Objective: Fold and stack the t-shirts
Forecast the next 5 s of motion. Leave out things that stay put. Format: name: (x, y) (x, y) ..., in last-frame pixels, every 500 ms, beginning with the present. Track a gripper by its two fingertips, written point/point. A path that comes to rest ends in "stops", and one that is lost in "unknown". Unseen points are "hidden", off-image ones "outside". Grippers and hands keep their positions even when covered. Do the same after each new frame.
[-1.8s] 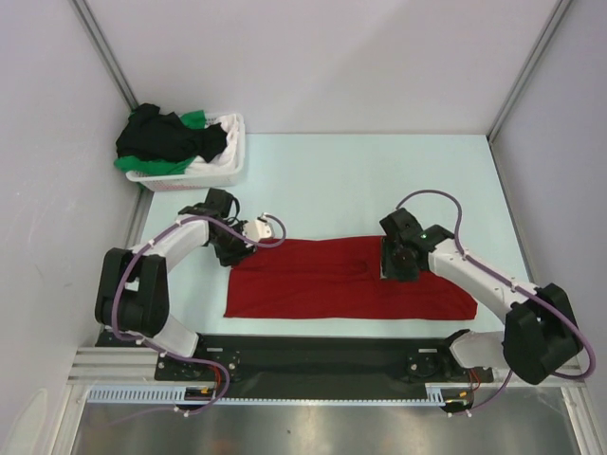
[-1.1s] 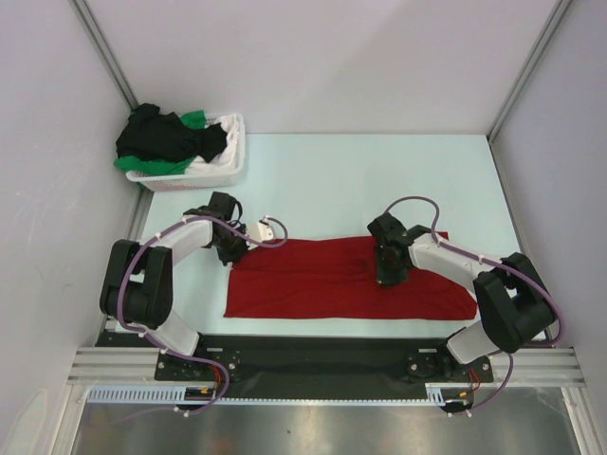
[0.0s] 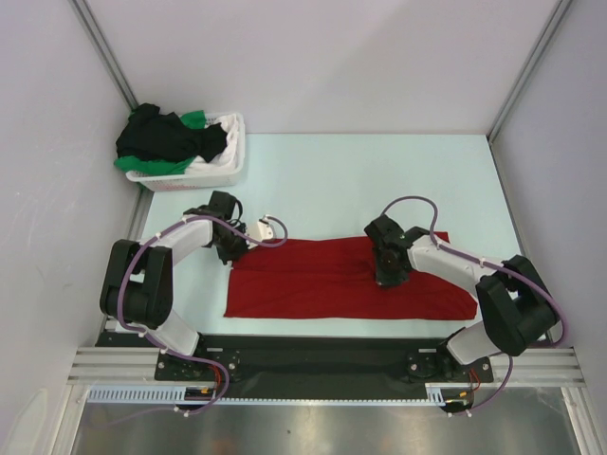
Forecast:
robot's left gripper: (238, 259)/(238, 259) (238, 258)/(238, 258) (237, 257)/(237, 257) (234, 255)/(234, 255) (239, 233)/(243, 247) (346, 266)/(341, 282) (381, 291)/(374, 306) (378, 298)/(378, 298) (371, 292)/(371, 292) (375, 289)/(368, 303) (295, 221)/(301, 238)
robot's right gripper: (385, 286)/(385, 286) (385, 283)/(386, 283) (381, 291)/(381, 291) (368, 299)/(387, 297) (427, 267)/(441, 276) (435, 282)/(443, 295) (437, 284)/(442, 293) (441, 288)/(441, 288) (438, 287)/(438, 287) (444, 272)/(453, 285) (446, 239)/(457, 250)

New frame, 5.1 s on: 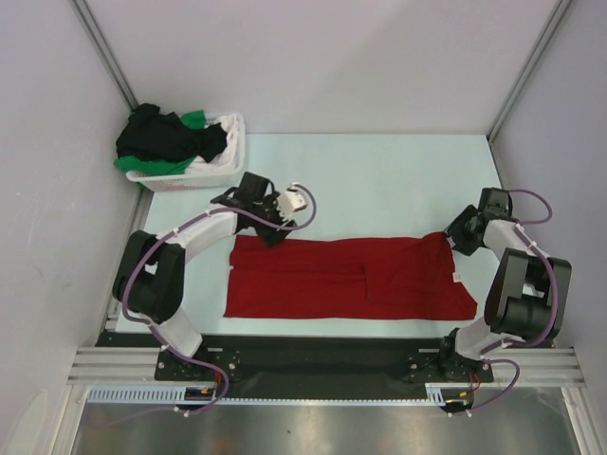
red t-shirt: (347, 278) (349, 273) (332, 253) (325, 258) (323, 257) (322, 255) (329, 250) stops
robot's left gripper: (275, 224)/(284, 241) (249, 243)/(250, 244) (235, 257)/(235, 257) (232, 286)/(232, 286) (232, 293)/(232, 293) (240, 295)/(240, 295) (284, 316)/(284, 316) (277, 307)/(277, 319) (257, 294)/(259, 307) (262, 288)/(265, 302) (267, 290)/(270, 304)
robot's right gripper: (444, 237)/(454, 247) (440, 233)/(440, 233) (399, 185)/(402, 187) (401, 165)/(414, 175) (425, 207)/(434, 217) (413, 191)/(413, 191) (369, 156)/(369, 157) (382, 147)/(395, 159) (364, 237)/(382, 246) (348, 321)/(365, 325) (362, 321)/(362, 321)

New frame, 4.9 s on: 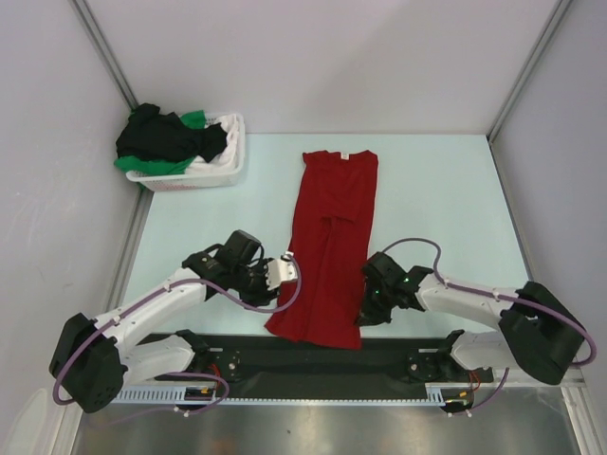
red t-shirt: (330, 250) (336, 249) (336, 249) (334, 251) (334, 228) (334, 217) stops
robot's left gripper: (266, 288)/(268, 303) (300, 308)/(294, 327) (291, 323)/(279, 340) (289, 334)/(289, 334) (293, 279)/(293, 279) (299, 234)/(299, 234) (302, 225)/(302, 225) (288, 202)/(296, 212) (278, 202)/(288, 214) (280, 228)/(288, 240) (301, 271)/(301, 290)
robot's right gripper: (357, 323)/(357, 323) (373, 322)/(379, 325) (371, 335)/(379, 338) (372, 337)/(372, 337) (366, 281)/(366, 281) (366, 233)/(366, 233) (371, 226)/(373, 227) (385, 203)/(396, 209) (341, 243)/(345, 244) (341, 207)/(346, 207) (366, 229)/(378, 231)

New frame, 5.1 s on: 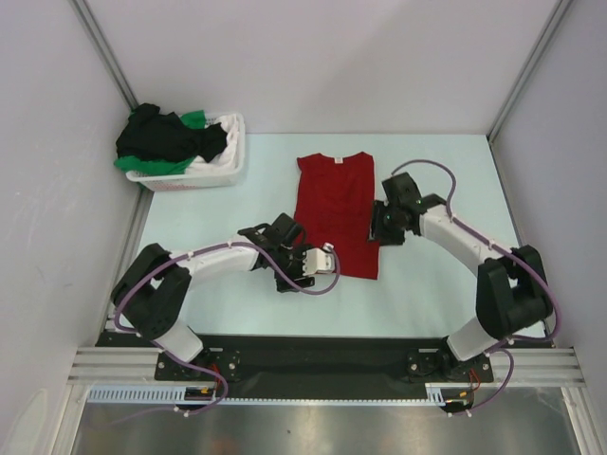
red t-shirt: (336, 216) (336, 216) (336, 216) (336, 216) (337, 219) (335, 246) (331, 237) (332, 230) (336, 225) stops
robot's left gripper: (299, 271)/(299, 290) (297, 266)/(297, 284) (301, 264)/(300, 283) (300, 271)/(299, 282) (297, 275)/(297, 275) (279, 290)/(279, 290) (285, 228)/(285, 228) (294, 195)/(294, 195) (300, 189)/(300, 189) (283, 176)/(295, 188) (257, 197)/(270, 210)
robot's right gripper: (367, 241)/(379, 244) (367, 274)/(376, 277) (373, 277)/(373, 277) (376, 277)/(376, 277) (375, 278)/(375, 278) (371, 299)/(371, 299) (374, 239)/(374, 239) (376, 211)/(376, 211) (380, 202)/(380, 202) (387, 186)/(403, 198) (371, 223)/(383, 231)

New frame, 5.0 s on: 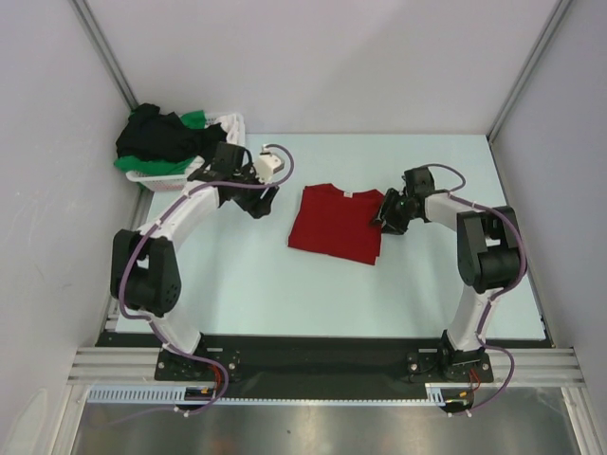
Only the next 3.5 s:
red t-shirt: (339, 224) (347, 219) (403, 194) (451, 170) (458, 165) stops
robot's left gripper: (257, 199)/(269, 212) (247, 207)/(261, 219) (244, 206)/(258, 219) (240, 207)/(254, 220) (238, 209)/(252, 221) (236, 208)/(250, 221) (225, 218)/(245, 234) (214, 225)/(241, 238)
robot's right gripper: (371, 224)/(381, 230) (384, 216)/(384, 216) (435, 184)/(435, 184) (481, 172)/(481, 172) (487, 159)/(497, 165) (479, 136)/(508, 145) (457, 179)/(484, 196) (428, 223)/(456, 235)

